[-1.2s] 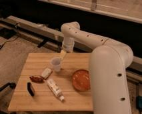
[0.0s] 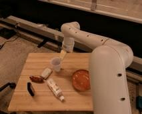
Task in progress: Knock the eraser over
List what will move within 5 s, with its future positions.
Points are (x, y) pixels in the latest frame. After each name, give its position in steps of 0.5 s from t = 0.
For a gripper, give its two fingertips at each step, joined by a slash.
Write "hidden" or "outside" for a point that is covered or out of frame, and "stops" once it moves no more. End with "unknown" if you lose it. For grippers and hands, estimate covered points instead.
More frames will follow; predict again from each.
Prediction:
black and red eraser: (31, 89) (31, 89) (31, 89) (31, 89) (31, 89) (31, 89) (31, 89) (31, 89) (31, 89) (30, 90) (26, 91)
robot's right gripper: (70, 54)/(62, 62) (70, 54)/(62, 62) (70, 54)/(62, 62) (70, 54)/(62, 62) (68, 55)/(60, 66) (61, 64)/(52, 77) (54, 68)/(47, 81) (50, 69)/(42, 83) (45, 72)/(38, 87) (41, 74)/(34, 89) (35, 76)/(29, 91)

